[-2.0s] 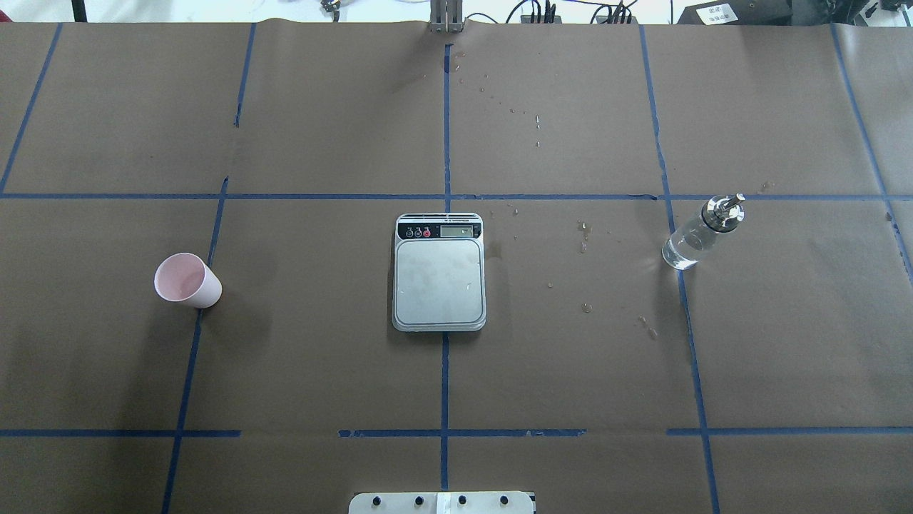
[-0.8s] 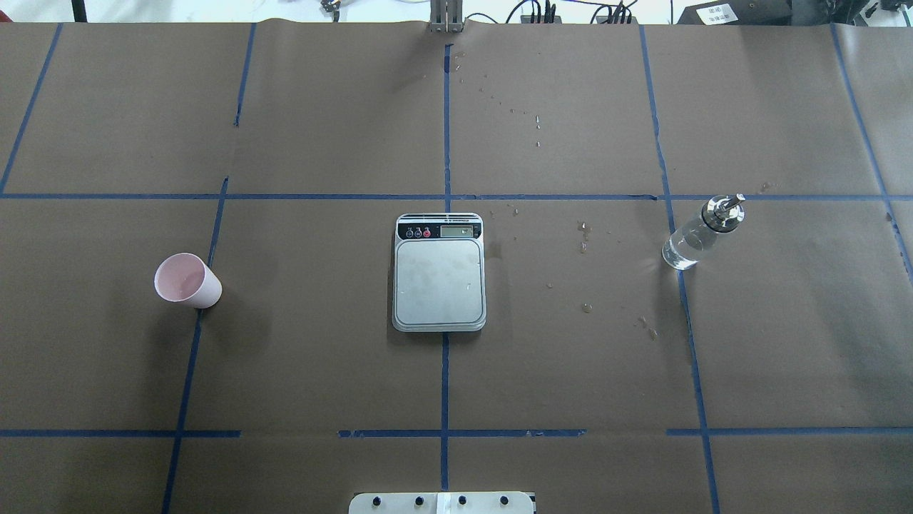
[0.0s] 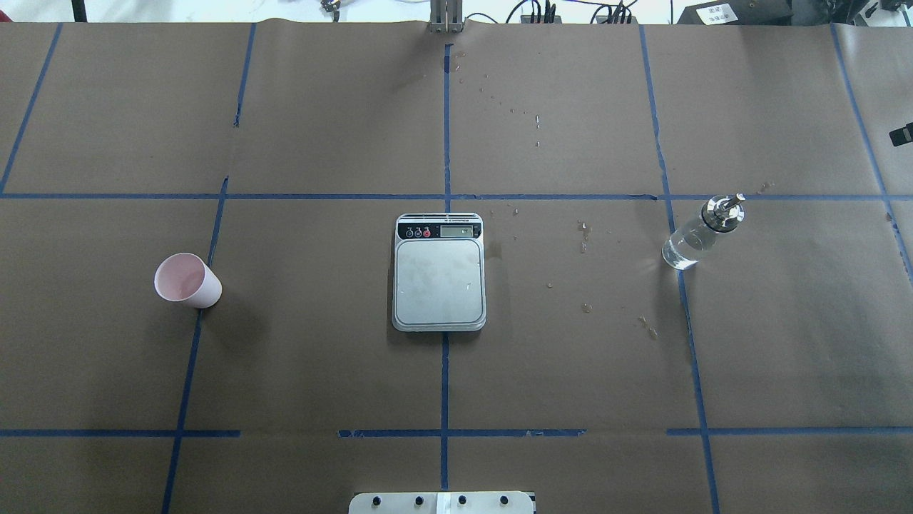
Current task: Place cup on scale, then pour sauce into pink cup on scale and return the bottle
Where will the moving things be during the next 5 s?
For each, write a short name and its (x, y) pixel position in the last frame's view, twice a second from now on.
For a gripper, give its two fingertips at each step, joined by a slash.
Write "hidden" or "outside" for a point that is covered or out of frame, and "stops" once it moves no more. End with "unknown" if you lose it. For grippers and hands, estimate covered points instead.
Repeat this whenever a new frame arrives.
pink cup: (188, 281) (188, 281) (188, 281) (188, 281) (188, 281) (201, 279) (246, 261) (334, 259) (422, 257) (440, 262) (439, 263)
robot's left gripper: outside (53, 106)/(102, 126) (93, 202)/(135, 205) (135, 254)/(169, 253) (151, 277)/(181, 277) (168, 281)/(170, 281) (226, 258)/(228, 258) (358, 242)/(360, 242) (413, 251)/(414, 251) (418, 259)/(419, 259) (396, 256)/(430, 256)

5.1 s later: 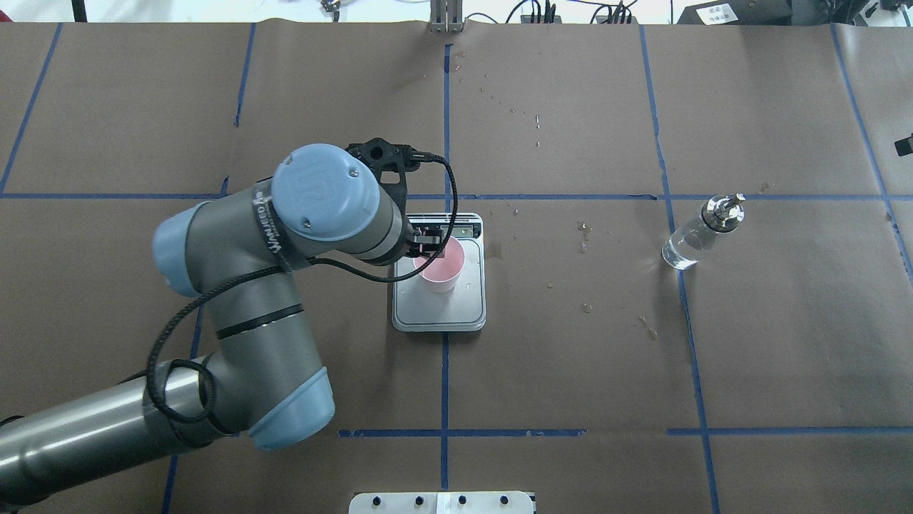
robot's left gripper: (381, 250)/(424, 252) (189, 170)/(247, 198) outside outside outside outside stops
robot's right gripper: (897, 149)/outside (879, 137)/outside (799, 183)/(854, 185) (740, 256)/(800, 251) (739, 280)/(791, 270) (723, 278)/(771, 267) (700, 269)/(748, 258) (680, 260)/(727, 248) (669, 252)/(716, 237) (669, 242)/(717, 227) (671, 235)/(719, 220)

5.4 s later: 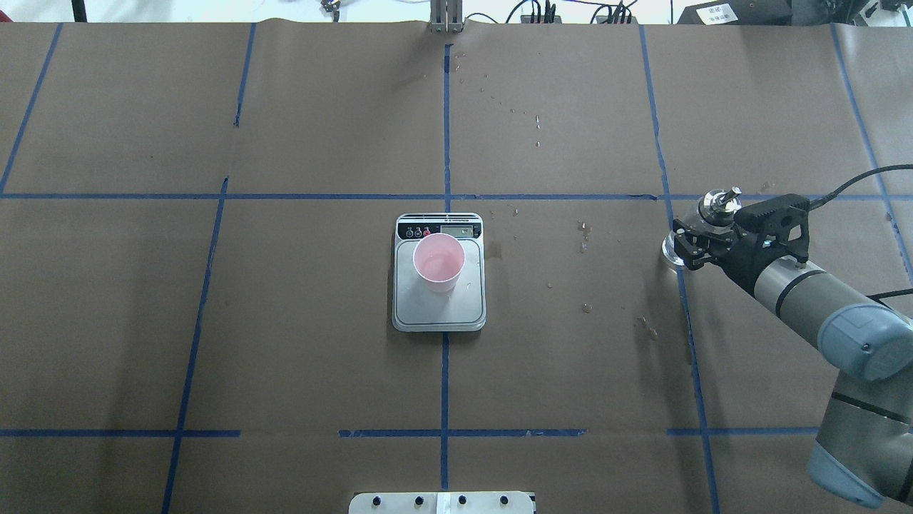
clear glass bottle with metal spout: (699, 230) (696, 221) (664, 191) (610, 200) (557, 209) (541, 203) (538, 192) (535, 181) (537, 172) stops
robot's right gripper: (675, 224)/(710, 213) (671, 211)/(707, 194) (638, 187)/(673, 162) (556, 195)/(582, 165) (529, 219)/(542, 190) (532, 209)/(538, 181) (539, 191)/(545, 163) (522, 189)/(523, 161) (528, 182)/(523, 156) stops

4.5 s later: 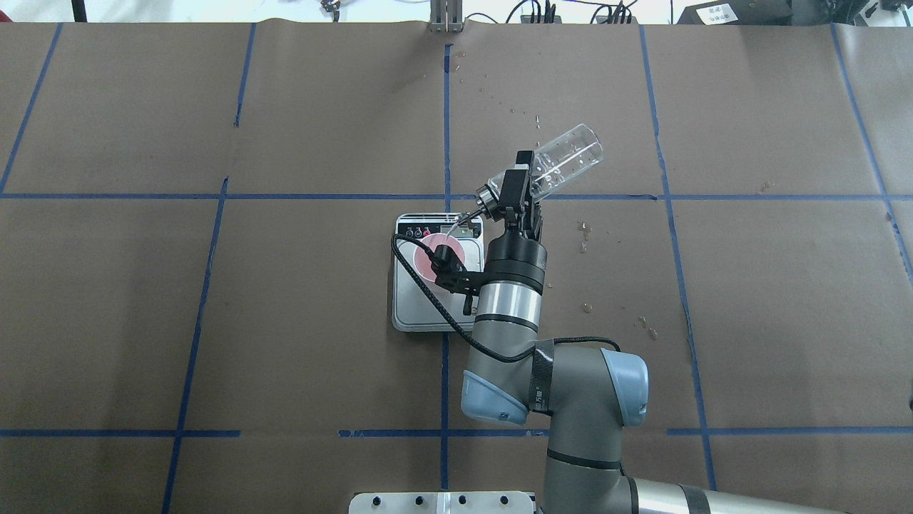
clear glass bottle with metal spout: (542, 168) (542, 168) (542, 168) (542, 168) (542, 168) (539, 171) (526, 180) (512, 195) (534, 211) (599, 225) (659, 239)
robot's right gripper: (533, 179)/(526, 154) (534, 179)/(527, 155) (534, 179)/(527, 154) (534, 178)/(527, 154) (534, 178)/(527, 154) (532, 178)/(527, 153) (510, 186)/(524, 158) (486, 197)/(517, 173) (493, 205)/(535, 192) (563, 218)/(604, 218) (636, 230)/(677, 230)

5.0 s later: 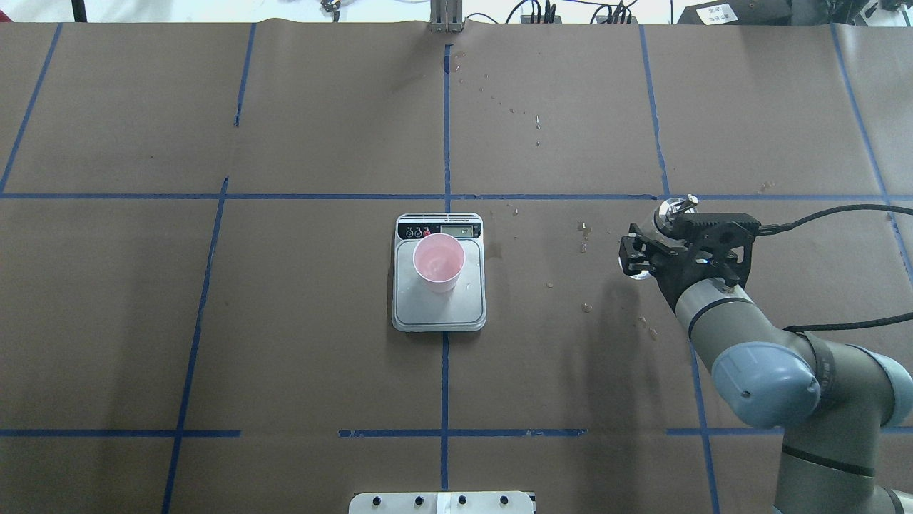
clear glass bottle with metal spout: (658, 238) (673, 244) (682, 249) (679, 255) (676, 261) (676, 264) (679, 267) stops
robot's right gripper: (632, 230)/(672, 229) (665, 233)/(705, 233) (660, 239)/(700, 239) (658, 244)/(698, 243) (656, 251)/(695, 250) (653, 256)/(692, 254) (647, 259)/(701, 255) (648, 259)/(705, 255) (657, 268)/(713, 263) (655, 288)/(710, 283) (706, 307)/(760, 298)

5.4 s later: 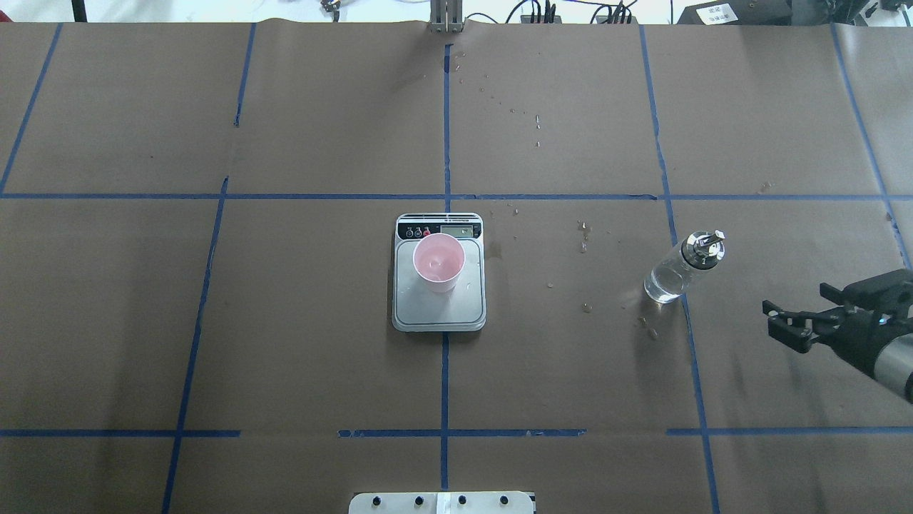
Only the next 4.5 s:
robot's right gripper: (764, 303)/(818, 287) (893, 256)/outside outside outside outside outside outside stops

